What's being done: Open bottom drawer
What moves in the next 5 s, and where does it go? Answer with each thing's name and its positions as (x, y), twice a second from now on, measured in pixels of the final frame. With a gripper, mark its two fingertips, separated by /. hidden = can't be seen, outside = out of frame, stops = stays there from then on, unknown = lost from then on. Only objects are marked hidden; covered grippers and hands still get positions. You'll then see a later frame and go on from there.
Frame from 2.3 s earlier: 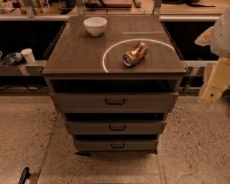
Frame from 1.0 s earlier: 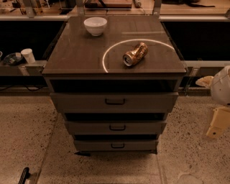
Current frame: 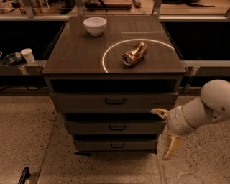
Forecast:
robot gripper with yellow fingers: (151, 111)/(165, 159) (148, 115)/(161, 162) (142, 124)/(151, 170) (140, 126)/(149, 169) (138, 127)/(147, 169) (139, 131)/(148, 169) (146, 137)/(154, 172) (146, 139)/(153, 173) (145, 140)/(151, 172) (144, 139)/(150, 169) (143, 138)/(149, 166)

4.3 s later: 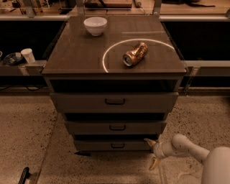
robot gripper with yellow fingers: (144, 139)/(150, 170) (144, 139)/(149, 167) (143, 138)/(148, 165) (142, 138)/(147, 163) (141, 141)/(145, 166) (139, 145)/(147, 172) (138, 144)/(146, 174) (137, 141)/(144, 172) (136, 141)/(143, 169) (135, 142)/(141, 167) (134, 146)/(139, 169)

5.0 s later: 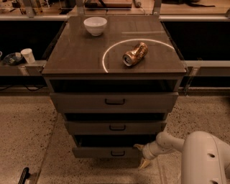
grey drawer with black handle: (116, 148) (116, 153) (116, 155) (116, 156) (116, 156) (116, 157) stops
robot gripper with yellow fingers: (134, 146)/(139, 169) (132, 150)/(139, 173) (131, 149)/(139, 177) (131, 150)/(140, 180) (132, 161)/(139, 183) (132, 165)/(141, 183) (132, 170)/(143, 183) (132, 165)/(141, 182) (133, 160)/(137, 177) (133, 158)/(136, 172) (133, 156)/(135, 167)

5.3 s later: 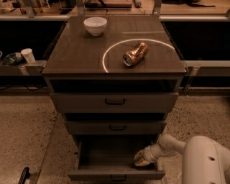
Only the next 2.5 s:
robot gripper with yellow fingers: (134, 159)/(135, 165) (135, 165)/(136, 167) (135, 168)/(136, 170) (134, 170)/(135, 172) (132, 163)/(136, 176) (134, 152)/(142, 181)

